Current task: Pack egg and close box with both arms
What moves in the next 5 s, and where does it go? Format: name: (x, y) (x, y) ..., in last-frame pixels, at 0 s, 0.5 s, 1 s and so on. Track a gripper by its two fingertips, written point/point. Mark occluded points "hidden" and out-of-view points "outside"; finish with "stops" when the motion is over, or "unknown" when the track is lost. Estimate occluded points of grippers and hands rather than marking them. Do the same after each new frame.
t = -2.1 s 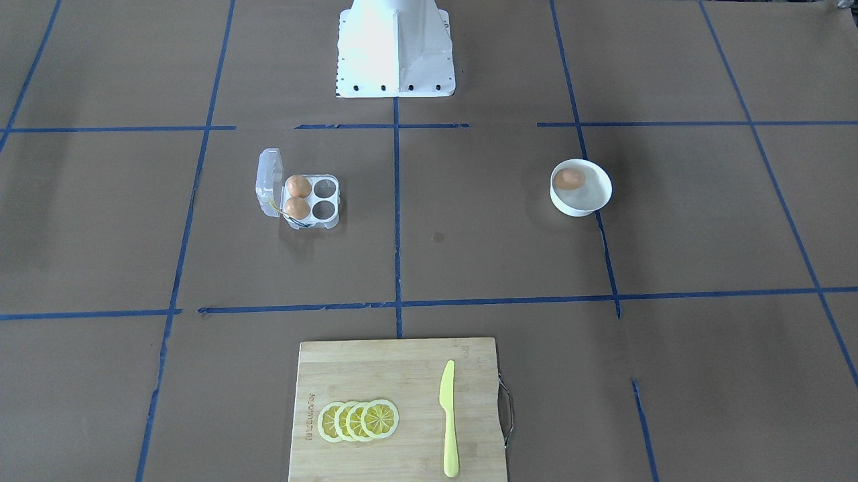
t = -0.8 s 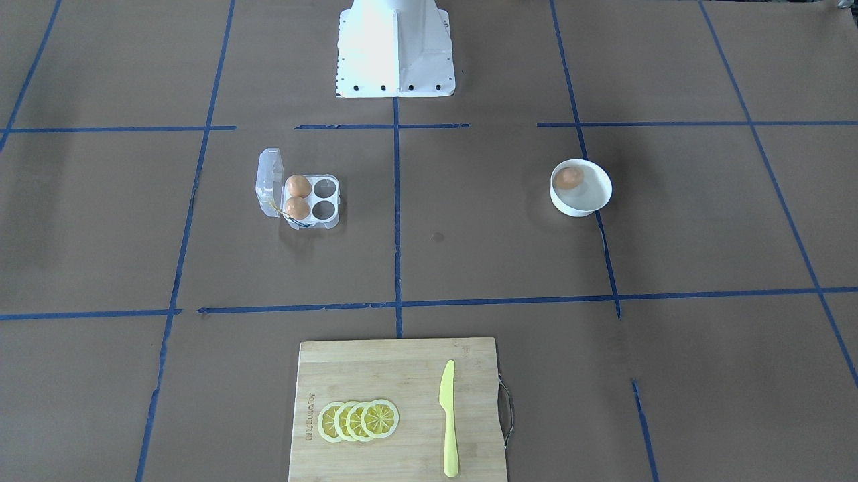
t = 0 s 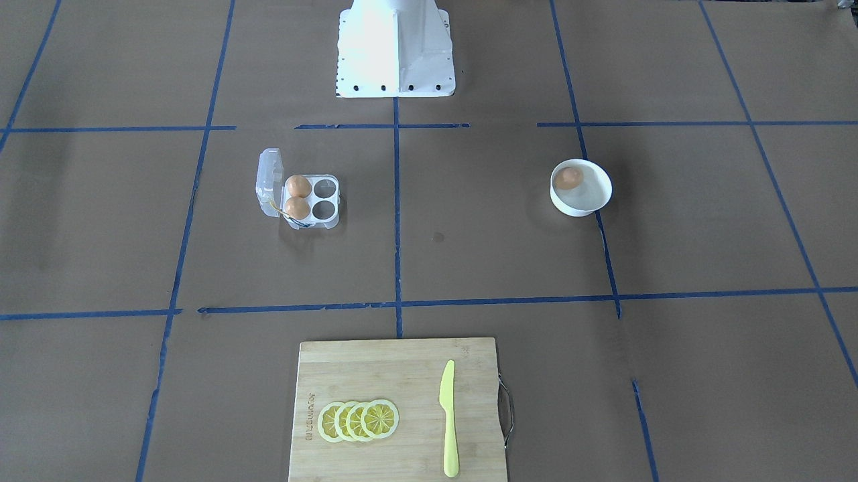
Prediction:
robot's left gripper: outside (793, 238)/(740, 204) (685, 234)/(641, 202) (610, 215)/(580, 187) (605, 207)/(580, 182) (602, 203)/(578, 178) (595, 200)/(572, 175) (591, 198)/(569, 173) (589, 198)/(567, 173) (588, 199)/(566, 175) (581, 199)/(561, 177)

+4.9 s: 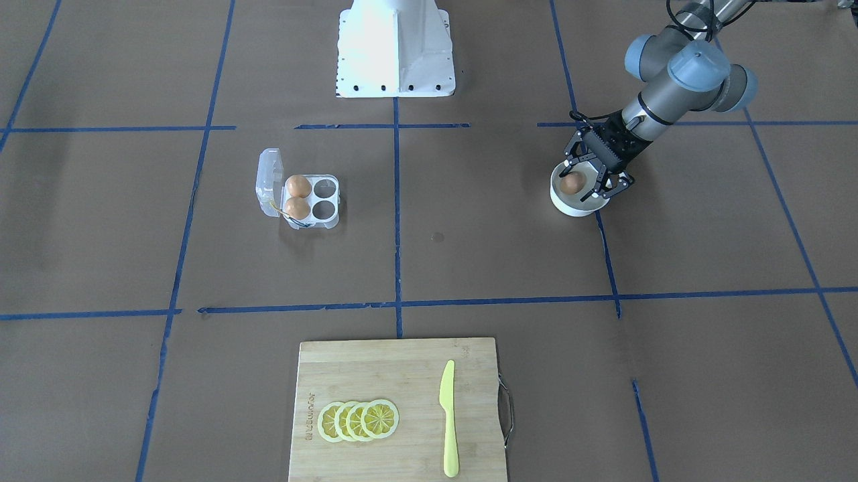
brown egg: (572, 182) (570, 181) (548, 182) (460, 172) (357, 161) (333, 165) (318, 171) (318, 186) stops
robot's left gripper: (582, 200)/(561, 176) (574, 195)/(560, 178) (561, 194)/(546, 175) (486, 196)/(473, 173) (366, 176)/(356, 154) (318, 182)/(309, 161) (315, 188)/(307, 169) (317, 189)/(307, 167) (318, 191)/(306, 167) (332, 206)/(312, 166) (427, 240)/(399, 197)

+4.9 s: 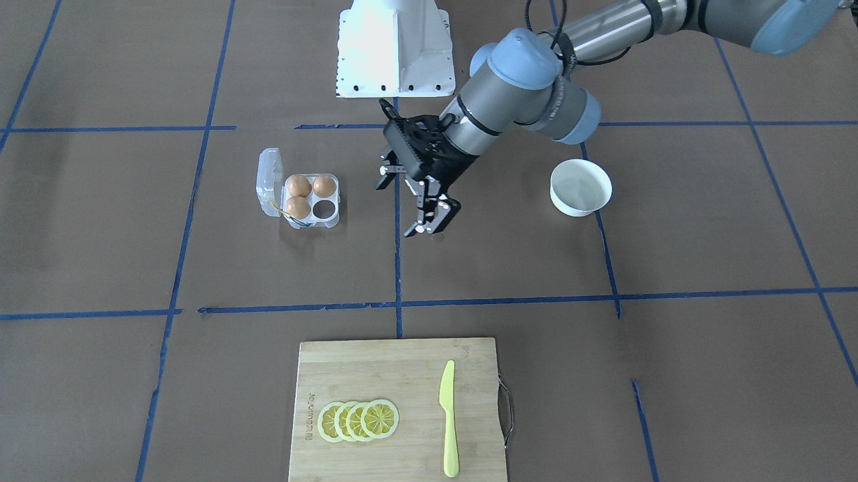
robot's left gripper: (403, 234)/(377, 191) (636, 289)/(591, 245) outside/(845, 250) outside outside outside outside stops
robot's right gripper: outside outside outside outside outside outside (40, 190)/(18, 194) (170, 193)/(166, 194) (279, 190)/(276, 191) (283, 196)/(277, 196) (215, 221)/(180, 222)

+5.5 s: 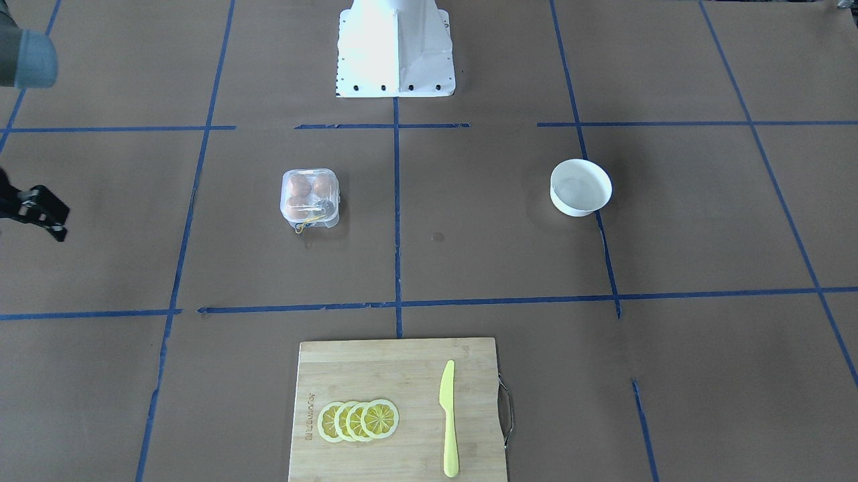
robot's right gripper: (72, 239)/(10, 241) outside outside outside outside outside outside outside outside outside outside

